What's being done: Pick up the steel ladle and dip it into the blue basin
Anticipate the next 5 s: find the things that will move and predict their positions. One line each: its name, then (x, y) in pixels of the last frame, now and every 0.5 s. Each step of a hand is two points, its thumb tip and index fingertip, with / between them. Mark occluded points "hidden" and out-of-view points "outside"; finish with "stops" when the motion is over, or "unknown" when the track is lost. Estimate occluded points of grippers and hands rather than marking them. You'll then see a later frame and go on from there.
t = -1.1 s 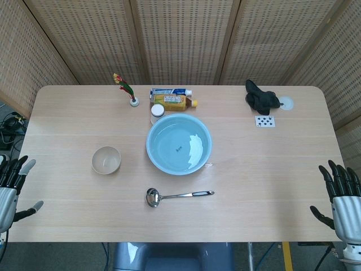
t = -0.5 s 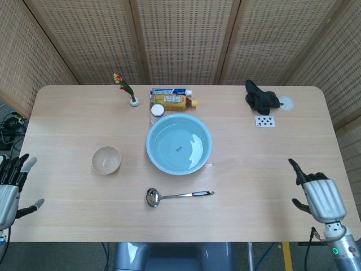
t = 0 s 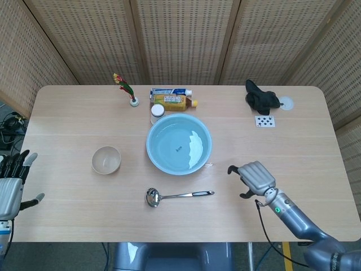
steel ladle: (177, 196) (177, 196) (177, 196) (177, 196) (176, 196) (177, 197) (180, 198) (186, 198) (189, 195) (187, 189) (184, 164)
right robot hand: (241, 195)/(229, 173) (213, 196)/(207, 183) (204, 196)/(201, 187) (200, 198)/(198, 190) (198, 198)/(196, 191) (197, 198)/(195, 192) (201, 198)/(199, 192) (209, 197)/(206, 191) (213, 196)/(211, 189) (213, 189)/(211, 182) (208, 164)/(206, 157)

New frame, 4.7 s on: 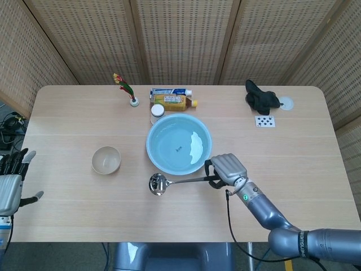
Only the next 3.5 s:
steel ladle: (184, 182) (184, 152) (188, 142) (199, 134) (201, 138) (199, 143) stops
left robot hand: (43, 192)/(35, 152) (39, 190)/(30, 150) stops
right robot hand: (210, 182)/(208, 176) (206, 151)/(204, 145) (205, 142)/(203, 137) (210, 135)/(207, 129) (209, 139)/(207, 133) (208, 143)/(206, 137) (208, 146)/(206, 140) (213, 144)/(211, 138)

